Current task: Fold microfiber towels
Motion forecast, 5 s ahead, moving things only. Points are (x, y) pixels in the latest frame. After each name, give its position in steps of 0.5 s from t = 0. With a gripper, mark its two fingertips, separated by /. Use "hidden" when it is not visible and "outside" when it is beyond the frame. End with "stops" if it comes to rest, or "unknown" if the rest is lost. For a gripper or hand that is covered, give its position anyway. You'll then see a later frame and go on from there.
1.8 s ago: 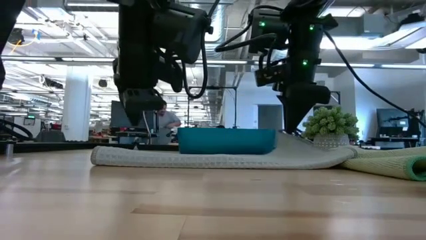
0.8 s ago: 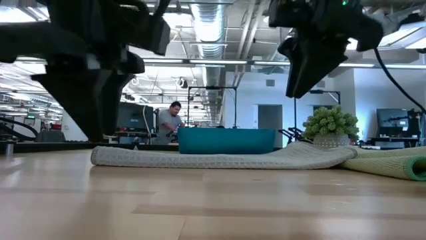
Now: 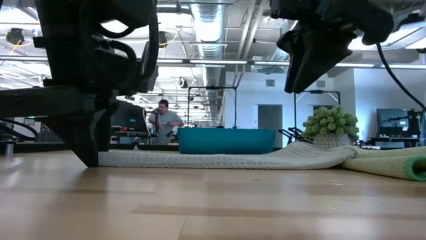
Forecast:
grey waffle towel: (230, 158) (240, 157) (256, 150) (273, 143) (283, 139) (286, 157) (286, 157) (286, 157) (282, 157) (272, 157) (255, 157)
robot's left gripper: (101, 162)/(92, 170) (145, 133)/(144, 133) (246, 100)/(246, 100) (285, 100)/(286, 100) (305, 86)/(306, 86) (308, 85)/(312, 85) (264, 112)/(265, 114) (234, 132)/(234, 135) (234, 148)/(233, 152) (212, 157)/(210, 161) (196, 165)/(196, 168)
robot's right gripper: (296, 92)/(287, 91) (308, 89)/(300, 87) (319, 61)/(311, 62) (324, 51)/(316, 53) (326, 52)/(319, 54) (326, 52)/(319, 54) (331, 50)/(322, 52) (333, 74)/(320, 77) (308, 126)/(300, 124) (309, 166)/(302, 161) (303, 163)/(299, 158)

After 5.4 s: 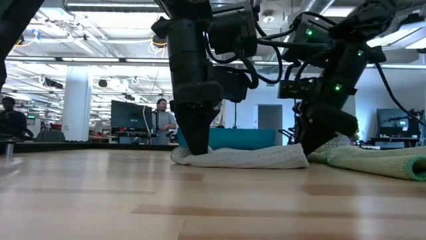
grey waffle towel: (241, 157) (243, 158) (244, 159) (244, 159) (244, 159) (245, 159) (245, 159) (241, 158) (237, 156) (235, 154) (232, 153)
robot's left gripper: (197, 169)/(198, 171) (220, 120)/(222, 118) (212, 119)/(214, 117) (205, 120)/(207, 119) (203, 120)/(205, 118) (201, 120)/(202, 119) (182, 129)/(182, 129) (217, 131)/(215, 131) (236, 138)/(233, 138) (243, 142)/(239, 141) (246, 145)/(241, 143)
robot's right gripper: (295, 160)/(293, 156) (294, 130)/(294, 130) (288, 144)/(289, 146) (287, 157)/(287, 159) (282, 150)/(282, 151) (290, 165)/(289, 165) (288, 162)/(288, 162) (289, 152)/(288, 152) (279, 144)/(279, 144) (268, 130)/(267, 130) (268, 130)/(268, 130)

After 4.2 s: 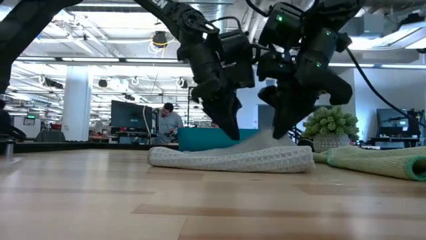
grey waffle towel: (236, 155) (234, 154) (231, 152) (229, 151) (228, 141) (226, 132) (225, 122) (227, 126) (228, 131) (230, 134) (230, 135)
robot's left gripper: (238, 140)/(236, 140) (245, 144)/(241, 142) (240, 159)/(235, 159) (217, 160)/(217, 160) (220, 146)/(220, 146) (219, 125)/(219, 125) (220, 110)/(220, 110) (221, 112)/(221, 112) (220, 112)/(220, 113) (216, 111)/(217, 114) (224, 96)/(225, 94)
robot's right gripper: (275, 138)/(274, 138) (268, 130)/(268, 130) (269, 131)/(269, 131) (268, 131)/(268, 131) (267, 133)/(267, 133) (258, 120)/(258, 120) (257, 106)/(257, 106) (257, 106)/(257, 106) (256, 108)/(256, 106) (258, 110)/(259, 104) (275, 81)/(277, 79)

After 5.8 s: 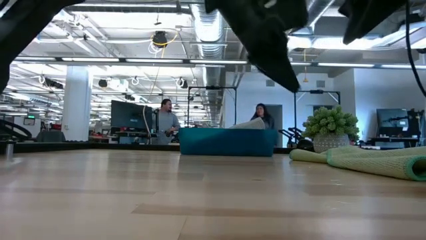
green microfiber towel: (389, 162) (389, 162) (389, 162) (386, 162) (382, 162) (378, 161) (323, 159) (278, 158) stops
robot's left gripper: (297, 89)/(298, 88) (342, 133)/(347, 136) (372, 125)/(380, 129) (370, 118)/(380, 121) (367, 151)/(375, 158) (322, 172)/(327, 178) (215, 170)/(213, 173) (181, 157)/(175, 163) (194, 82)/(191, 80) (180, 40)/(177, 34) (220, 70)/(221, 73)
robot's right gripper: (355, 39)/(342, 46) (381, 33)/(363, 40) (385, 32)/(366, 40) (385, 32)/(366, 40) (386, 31)/(366, 40) (385, 31)/(366, 39) (385, 31)/(367, 40) (387, 22)/(367, 34) (369, 28)/(353, 36) (363, 86)/(335, 83) (356, 93)/(338, 89)

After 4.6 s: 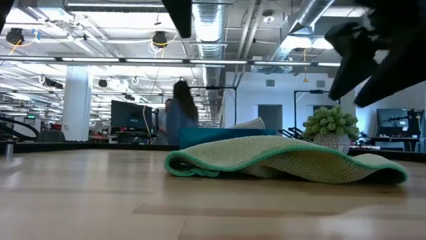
green microfiber towel: (280, 159) (280, 159) (280, 159) (280, 159) (280, 159) (280, 159) (280, 159) (280, 159) (275, 156) (270, 152) (261, 145)
robot's left gripper: (184, 39)/(182, 34) (233, 77)/(234, 79) (273, 106)/(274, 106) (263, 130)/(264, 129) (272, 133)/(274, 132) (268, 149)/(270, 150) (269, 149)/(270, 148) (268, 151)/(267, 152) (261, 132)/(261, 132) (211, 98)/(211, 98) (200, 77)/(200, 77)
robot's right gripper: (356, 104)/(330, 97) (361, 89)/(344, 86) (376, 82)/(361, 81) (373, 80)/(361, 80) (372, 80)/(361, 81) (373, 80)/(361, 81) (372, 82)/(361, 82) (372, 82)/(361, 82) (368, 82)/(357, 81) (337, 75)/(325, 73) (328, 74)/(311, 74)

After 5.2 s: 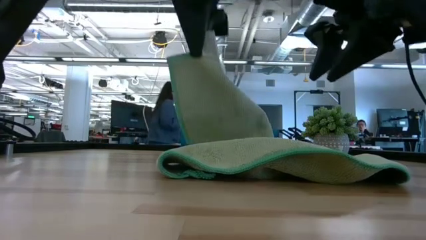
green microfiber towel: (258, 142) (253, 147) (251, 146) (247, 144) (242, 142) (238, 140) (236, 138) (233, 124) (228, 101) (224, 78) (227, 78)
robot's left gripper: (194, 57)/(194, 57) (151, 68)/(151, 68) (145, 69)/(145, 69) (152, 63)/(152, 63) (146, 44)/(146, 44) (146, 17)/(146, 17) (144, 16)/(144, 16) (120, 48)/(120, 48) (144, 25)/(144, 25) outside outside
robot's right gripper: (329, 80)/(310, 79) (304, 68)/(286, 66) (248, 98)/(236, 92) (223, 132)/(215, 123) (238, 150)/(227, 143) (250, 158)/(241, 153) (249, 146)/(248, 146) (267, 90)/(267, 90) (277, 36)/(277, 36) (291, 9)/(291, 9) (310, 18)/(310, 18)

